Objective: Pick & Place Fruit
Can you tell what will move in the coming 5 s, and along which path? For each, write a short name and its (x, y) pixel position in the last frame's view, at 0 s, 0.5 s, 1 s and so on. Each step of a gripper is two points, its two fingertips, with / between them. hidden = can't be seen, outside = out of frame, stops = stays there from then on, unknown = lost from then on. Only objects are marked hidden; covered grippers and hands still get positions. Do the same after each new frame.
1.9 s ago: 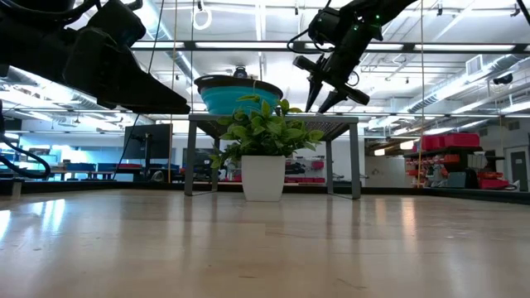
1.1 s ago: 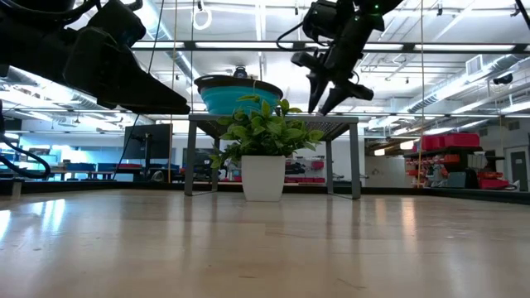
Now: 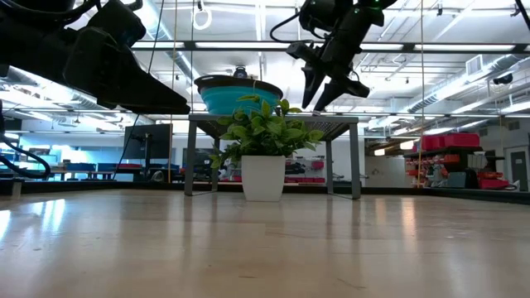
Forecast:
robot's left gripper: (189, 110)/(186, 104) (189, 110)/(186, 104) (189, 111)/(185, 105) (192, 100)/(193, 89) (207, 28)/outside (211, 11)/outside (208, 6)/(208, 6) (175, 15)/(175, 15) (147, 45)/(147, 45) (139, 48)/(139, 48) (141, 59)/(141, 59)
robot's right gripper: (305, 109)/(314, 114) (301, 106)/(310, 111) (307, 71)/(314, 77) (319, 62)/(323, 67) (334, 25)/(336, 32) (356, 25)/(354, 33) (377, 24)/(374, 31) (404, 23)/(404, 24) (419, 54)/(419, 54) (420, 82)/(420, 82) (418, 82)/(418, 82)

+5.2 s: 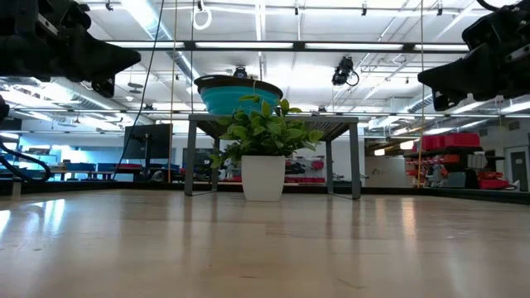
robot's left gripper: (141, 60)/(141, 59) (140, 71)/(139, 71) (140, 69)/(138, 68) (141, 80)/(140, 79) stops
robot's right gripper: (419, 79)/(419, 79) (420, 95)/(420, 95) (408, 99)/(408, 99) (416, 95)/(416, 95) stops

